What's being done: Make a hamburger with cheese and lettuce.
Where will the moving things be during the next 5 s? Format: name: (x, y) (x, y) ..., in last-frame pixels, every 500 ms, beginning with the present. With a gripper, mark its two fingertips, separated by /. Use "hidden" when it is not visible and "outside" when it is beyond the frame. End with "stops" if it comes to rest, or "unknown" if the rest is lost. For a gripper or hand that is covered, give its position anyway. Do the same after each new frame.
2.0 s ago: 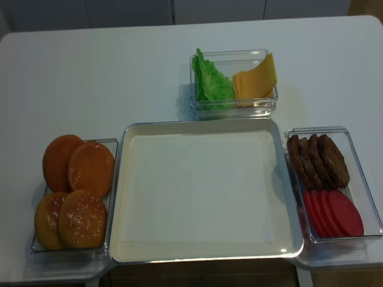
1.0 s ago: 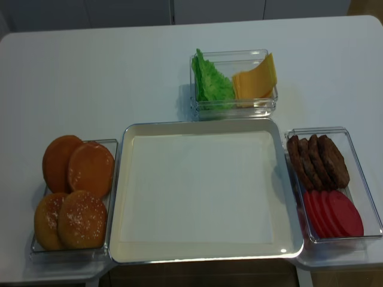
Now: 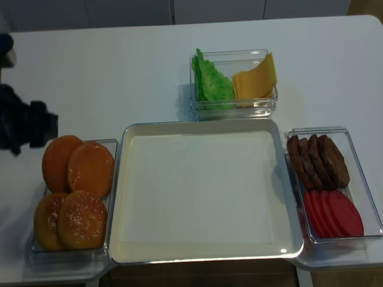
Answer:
plain bottom bun: (63, 164) (63, 164) (63, 164) (63, 164) (63, 164) (63, 164) (62, 157) (61, 143) (54, 121) (73, 116) (116, 137)
clear plastic bun container: (77, 197) (77, 197) (77, 197) (77, 197) (77, 197) (77, 197) (76, 194) (78, 190) stops
black robot gripper: (56, 136)/(57, 121) (61, 132)/(63, 122) (49, 145)/(53, 136) (59, 151)/(57, 143) (62, 156)/(57, 150) (60, 156)/(58, 150) (59, 149)/(57, 144) (56, 135)/(55, 129) (47, 113)/(48, 106) (66, 108)/(67, 101) (128, 133)/(123, 127)

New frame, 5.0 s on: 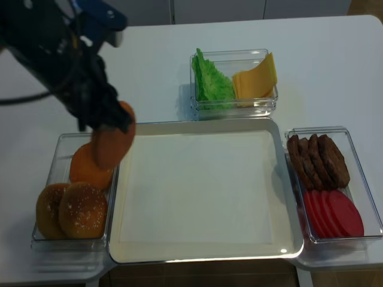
plain bottom bun: (113, 136) (155, 150) (167, 156) hidden hidden hidden hidden hidden hidden hidden hidden
black robot gripper: (124, 132)/(120, 126) (162, 145)/(156, 141) (174, 152)/(167, 148) (187, 162)/(181, 157) (192, 168)/(186, 163) (197, 173)/(191, 168) (197, 175)/(192, 169) (197, 175)/(193, 169) (197, 175)/(193, 169) (197, 175)/(194, 170) (201, 176)/(195, 171)

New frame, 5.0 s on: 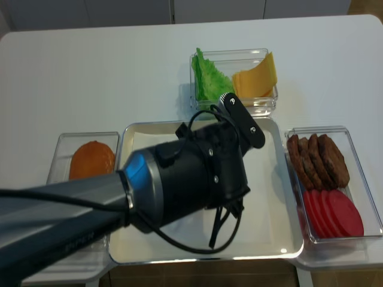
black robot gripper: (201, 176)/(195, 171) (207, 178)/(195, 170) (212, 179)/(192, 169) (199, 166)/(180, 151) (138, 119)/(142, 95) (94, 115)/(98, 95) (41, 171)/(44, 153) outside outside outside outside

